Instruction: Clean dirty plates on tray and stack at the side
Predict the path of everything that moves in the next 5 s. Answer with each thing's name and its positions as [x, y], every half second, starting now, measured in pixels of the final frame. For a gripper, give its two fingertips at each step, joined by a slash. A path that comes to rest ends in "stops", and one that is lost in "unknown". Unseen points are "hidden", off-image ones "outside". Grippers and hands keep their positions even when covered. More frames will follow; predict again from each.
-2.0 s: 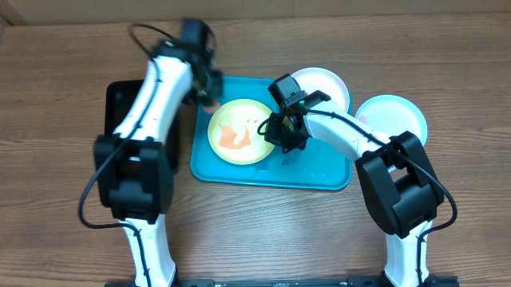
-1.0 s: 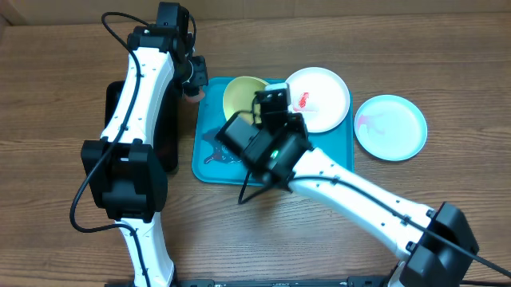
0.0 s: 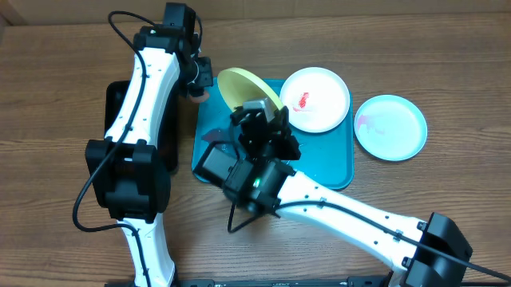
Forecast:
yellow plate: [251, 94] [302, 101] [367, 102] [407, 118] [407, 124] [408, 124] [397, 126] [390, 127] stops
green and pink sponge: [199, 93] [202, 94] [206, 93] [216, 92] stops
robot's left gripper: [200, 88]/[201, 88] [202, 88]/[203, 88] [204, 88]/[204, 88] [216, 85]/[217, 85] stops
robot's right gripper: [289, 111]/[289, 111] [337, 112]/[337, 112] [418, 125]/[418, 125] [438, 142]/[438, 142] [438, 148]/[438, 148] [438, 148]/[438, 148] [430, 145]/[432, 147] [403, 123]/[415, 132] [330, 105]/[343, 111] [331, 118]/[339, 122] [339, 115]/[346, 119]

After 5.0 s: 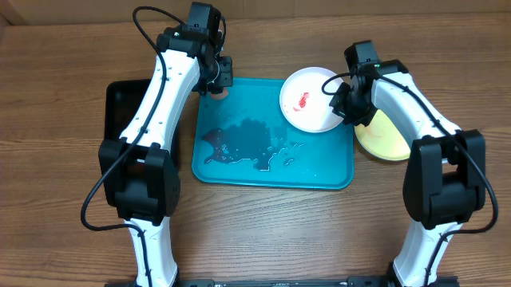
white plate: [315, 100] [313, 100] [294, 116] [268, 135] [258, 143] [257, 139] [252, 126] stops
green and pink sponge: [219, 90] [219, 90] [219, 90] [219, 90] [219, 90] [221, 91] [234, 98] [242, 110] [250, 121] [253, 128] [250, 126]
robot's left gripper: [219, 84]/[219, 84] [219, 83]/[219, 83] [219, 84]/[219, 84] [219, 84]/[219, 84] [219, 83]/[219, 83] [219, 83]/[219, 83] [239, 103]/[239, 103] [239, 122]/[239, 122] [267, 134]/[267, 134] [230, 112]/[230, 112] [252, 135]/[252, 135]
robot's right gripper: [339, 115]/[346, 119] [335, 122]/[341, 126] [330, 129]/[330, 129] [291, 147]/[297, 148] [286, 133]/[294, 131] [288, 135]/[288, 135] [284, 131]/[284, 131] stops

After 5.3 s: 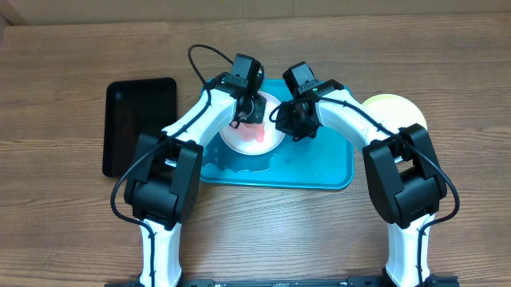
white plate: [252, 123] [252, 125] [252, 125] [251, 125] [259, 119] [274, 108] [289, 97] [296, 95] [299, 100] [316, 104] [387, 102]
green and pink sponge: [248, 124] [247, 131] [248, 132] [248, 126] [241, 115] [229, 103] [216, 90] [212, 85] stops
robot's left gripper: [250, 112]/[250, 112] [240, 133]/[241, 133] [250, 122]/[250, 122] [255, 130]/[255, 130] [240, 114]/[240, 114] [216, 79]/[216, 79] stops
robot's right gripper: [286, 131]/[286, 131] [285, 131]/[285, 131] [285, 131]/[285, 131] [284, 131]/[284, 131] [284, 131]/[284, 132] [299, 131]/[299, 131] [327, 107]/[327, 107] [325, 95]/[325, 95] [327, 98]/[327, 98] [347, 109]/[347, 109] [426, 121]/[426, 121]

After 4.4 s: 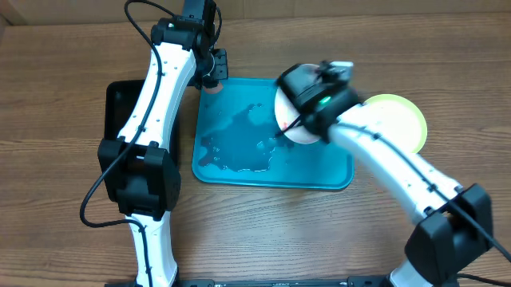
white plate: [302, 104] [373, 103] [395, 117] [391, 126] stops
green and pink sponge: [212, 85] [212, 85] [212, 86] [187, 93] [157, 121] [151, 135] stops
robot's left gripper: [213, 78]/[213, 78] [213, 78]/[213, 78] [213, 78]/[213, 78] [191, 86]/[191, 86] [146, 116]/[146, 116] [128, 138]/[163, 125] [132, 84]/[173, 73] [142, 80]/[183, 70] stops
robot's right gripper: [342, 109]/[342, 109] [410, 117]/[410, 117] [427, 151]/[427, 151] [402, 131]/[426, 150] [372, 95]/[407, 114] [366, 97]/[401, 114] [378, 98]/[418, 114] [417, 111]/[468, 129] [423, 73]/[475, 90] [394, 130]/[438, 137] [381, 154]/[420, 159]

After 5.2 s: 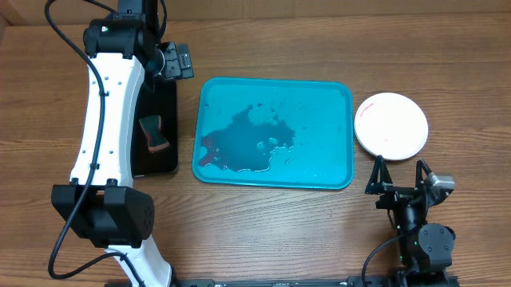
robot's left gripper: [142, 80]/[184, 70] [142, 80]/[184, 70] [142, 80]/[184, 70] [133, 63]/[176, 53] [105, 73]/[155, 63] [126, 138]/[175, 143] [142, 163]/[186, 169] stops

